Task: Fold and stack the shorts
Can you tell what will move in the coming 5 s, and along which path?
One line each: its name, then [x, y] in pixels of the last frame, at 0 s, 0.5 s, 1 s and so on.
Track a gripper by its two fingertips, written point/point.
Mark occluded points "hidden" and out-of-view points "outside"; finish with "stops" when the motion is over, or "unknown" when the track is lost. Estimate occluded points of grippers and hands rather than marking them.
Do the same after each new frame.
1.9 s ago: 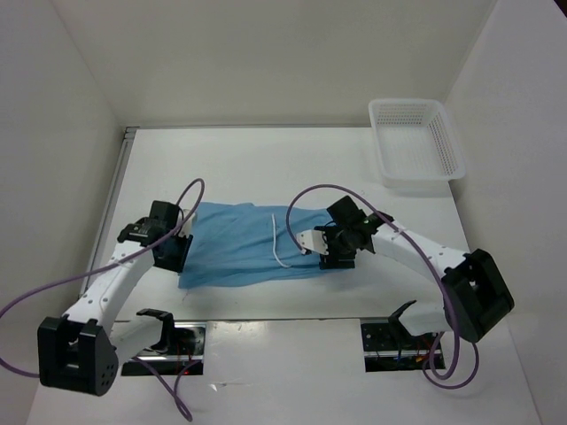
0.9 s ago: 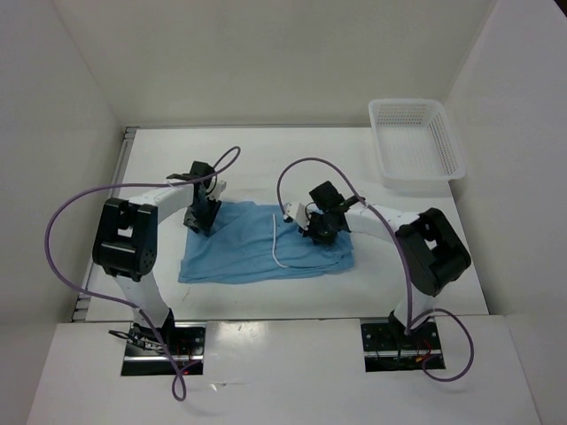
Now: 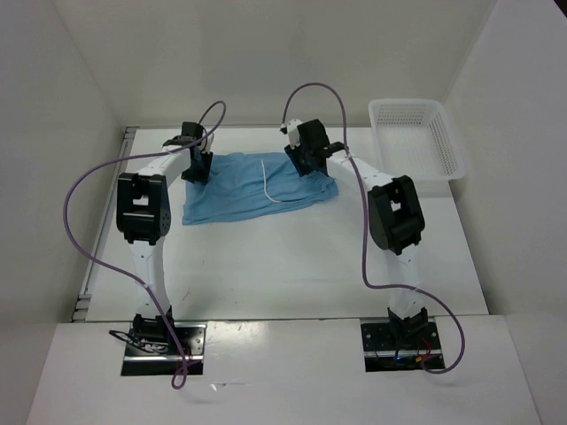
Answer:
blue shorts with white drawstring: [257, 186] [257, 186] [257, 186] [257, 186] [258, 185] [258, 188] [258, 195] [260, 201] [258, 200] [254, 200] [262, 199]
robot's left gripper: [194, 181]/[204, 182] [183, 199]/[192, 200] [178, 216]/[190, 217] [190, 217]/[191, 217] [188, 211]/[188, 211] [174, 202]/[174, 202] [180, 235]/[180, 235] [179, 234]/[179, 234] [179, 234]/[179, 234] [177, 233]/[177, 233] [164, 188]/[177, 189]
robot's right gripper: [297, 169]/[303, 165] [324, 150]/[335, 149] [317, 174]/[331, 171] [323, 178]/[326, 177] [325, 180]/[325, 180] [331, 177]/[331, 177] [335, 215]/[337, 214] [330, 217]/[345, 212] [324, 218]/[332, 216] [325, 217]/[325, 217] [335, 202]/[336, 202]

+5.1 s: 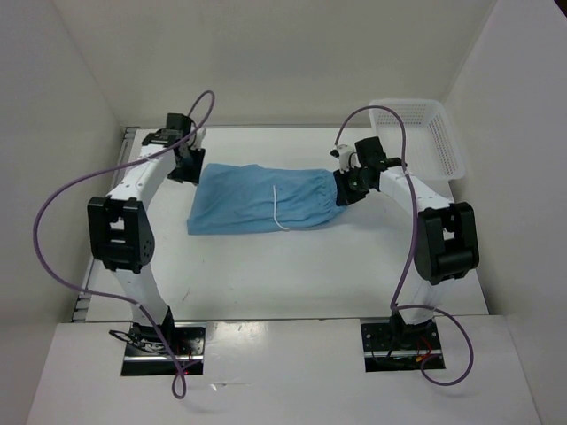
blue shorts with white drawstring: [265, 198] [282, 195] [299, 187] [290, 187] [280, 193] [275, 192] [276, 188] [276, 188] [276, 188] [272, 188] [264, 187]
robot's left gripper: [183, 182]/[196, 184] [210, 186]/[223, 189] [234, 189]/[241, 191] [257, 180]/[259, 181] [250, 178]/[254, 179] [238, 173]/[247, 176] [213, 159]/[227, 163] [259, 170]/[272, 175] [260, 184]/[273, 190] [264, 186]/[264, 186] [239, 183]/[239, 183]
robot's right gripper: [338, 203]/[339, 203] [357, 192]/[358, 191] [365, 166]/[367, 165] [317, 157]/[318, 156] [280, 177]/[281, 176] [258, 176]/[263, 167] [258, 164]/[264, 154] [315, 185]/[323, 178] [316, 197]/[327, 188] [311, 205]/[323, 194] [304, 208]/[317, 195]

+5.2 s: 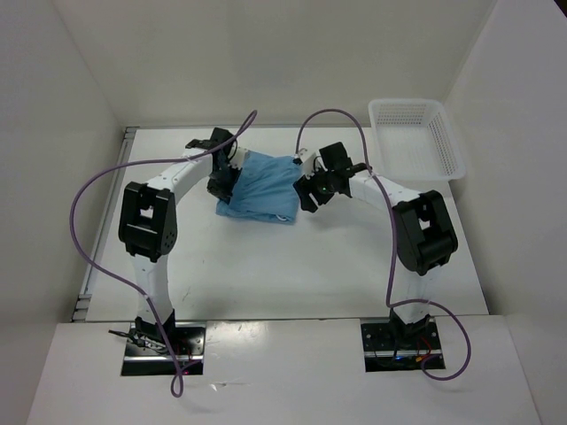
robot's left gripper: [228, 202]/[228, 202] [219, 200]/[229, 203] [228, 168]/[241, 171] [237, 174]/[237, 174] [238, 153]/[239, 153] [222, 161]/[244, 166] [221, 189]/[238, 189] [229, 207]/[236, 206] [220, 210]/[239, 209] [154, 153]/[181, 153] [134, 189]/[165, 187]
robot's right gripper: [302, 208]/[314, 196] [299, 201]/[312, 190] [284, 212]/[295, 199] [285, 219]/[289, 212] [290, 213]/[293, 208] [280, 206]/[292, 189] [296, 177]/[313, 161] [297, 174]/[314, 159] [296, 171]/[313, 156] [344, 135]/[369, 120] [386, 176]/[416, 166]

